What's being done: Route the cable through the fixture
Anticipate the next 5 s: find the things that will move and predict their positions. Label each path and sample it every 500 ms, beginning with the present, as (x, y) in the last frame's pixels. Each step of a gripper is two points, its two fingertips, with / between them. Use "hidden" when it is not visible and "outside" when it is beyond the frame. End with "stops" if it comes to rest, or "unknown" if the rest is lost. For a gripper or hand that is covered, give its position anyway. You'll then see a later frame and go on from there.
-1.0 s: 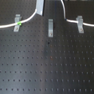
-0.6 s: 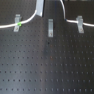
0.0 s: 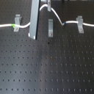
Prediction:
white cable with colored tape: (47, 18) (47, 21) (47, 21) (47, 21) (47, 22) (47, 23) (47, 23) stops
robot gripper: (49, 11)/(49, 8) (50, 14)/(50, 12) (49, 15)/(49, 12) (48, 16)/(47, 14) (46, 19)/(46, 16) (45, 21)/(45, 19) (44, 24)/(44, 21) (43, 25)/(43, 23) (43, 27)/(43, 25) (43, 25)/(43, 23) (43, 22)/(43, 20)

